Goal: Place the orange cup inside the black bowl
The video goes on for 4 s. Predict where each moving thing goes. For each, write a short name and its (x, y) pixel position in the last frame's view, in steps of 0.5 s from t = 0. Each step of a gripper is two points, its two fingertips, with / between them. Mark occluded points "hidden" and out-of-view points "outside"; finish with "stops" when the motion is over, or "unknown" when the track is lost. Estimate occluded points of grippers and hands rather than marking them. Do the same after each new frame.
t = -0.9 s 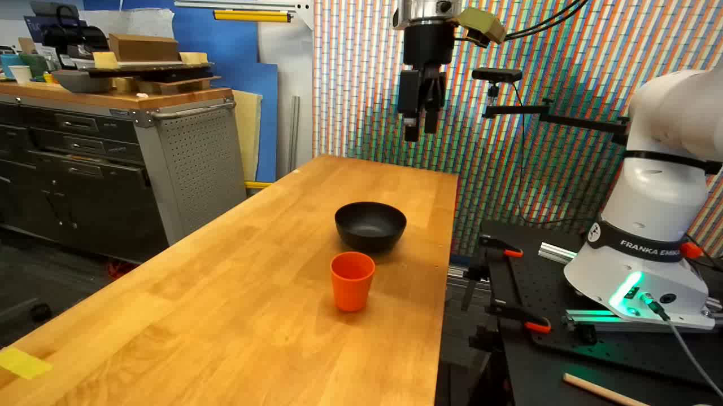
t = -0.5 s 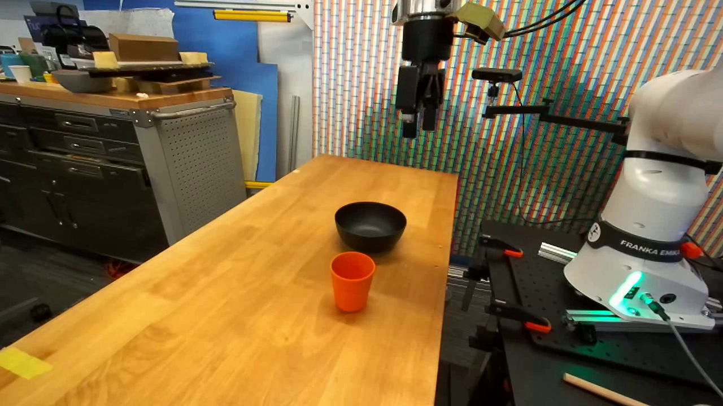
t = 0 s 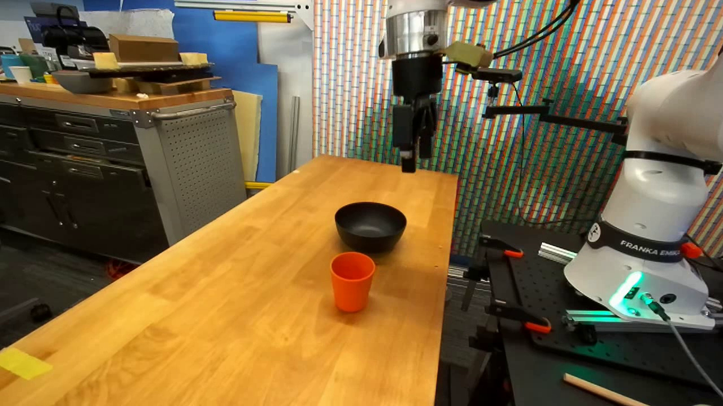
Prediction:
orange cup: (352, 281) (352, 281) (352, 281) (352, 278) (357, 250) (362, 223) (370, 202) (376, 212) (381, 219)
gripper: (424, 157)/(409, 171) (401, 216)/(389, 240) (372, 235)/(354, 260) (366, 255)/(358, 266) (357, 269)/(355, 270) (354, 224)/(352, 225) (387, 195)/(385, 195) (401, 204)/(399, 204) (393, 215)/(384, 217)

